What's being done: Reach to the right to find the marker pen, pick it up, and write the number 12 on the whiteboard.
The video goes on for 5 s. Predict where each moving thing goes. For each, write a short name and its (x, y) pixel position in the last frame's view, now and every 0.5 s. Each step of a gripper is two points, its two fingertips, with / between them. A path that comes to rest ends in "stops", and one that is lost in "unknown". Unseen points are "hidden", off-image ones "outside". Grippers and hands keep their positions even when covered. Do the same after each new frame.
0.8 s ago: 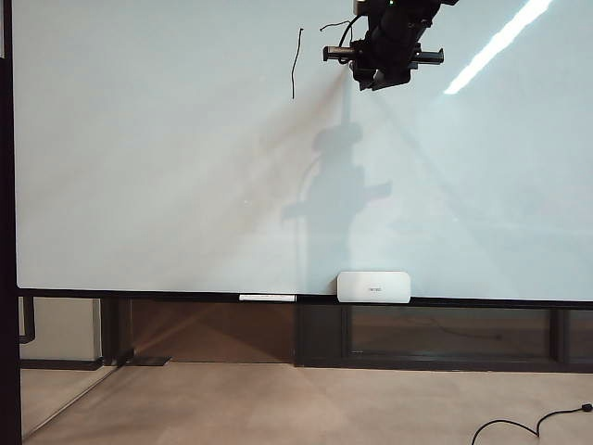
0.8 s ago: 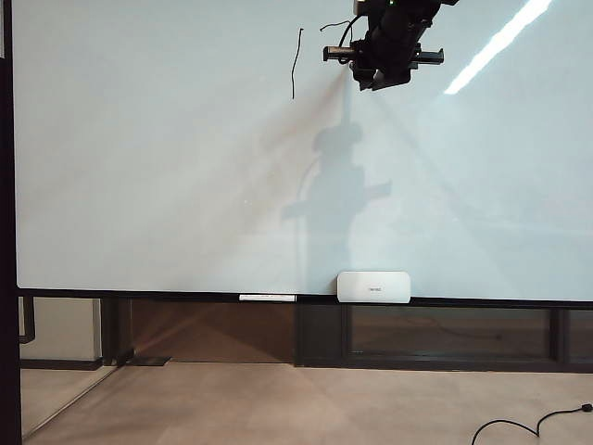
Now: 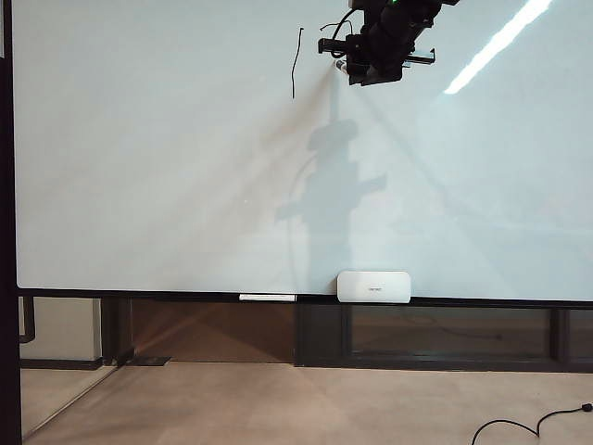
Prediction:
whiteboard marker: (357, 73) (348, 81) (349, 92) (353, 99) (361, 103) (373, 101) (392, 56) hidden hidden hidden hidden
robot's right gripper: (350, 83)/(358, 84) (341, 88)/(349, 89) (342, 98)/(349, 99) (343, 105)/(351, 105) (362, 112)/(370, 112) (373, 115)/(382, 114) (384, 75)/(393, 75) outside outside stops

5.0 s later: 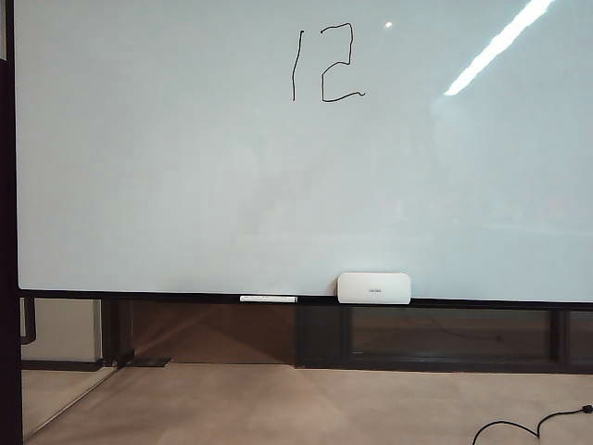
whiteboard marker: hidden hidden hidden (574, 84) (574, 104) (568, 143) (572, 144) (561, 144) stops
robot's right gripper: outside outside outside (590, 97)/outside outside outside stops

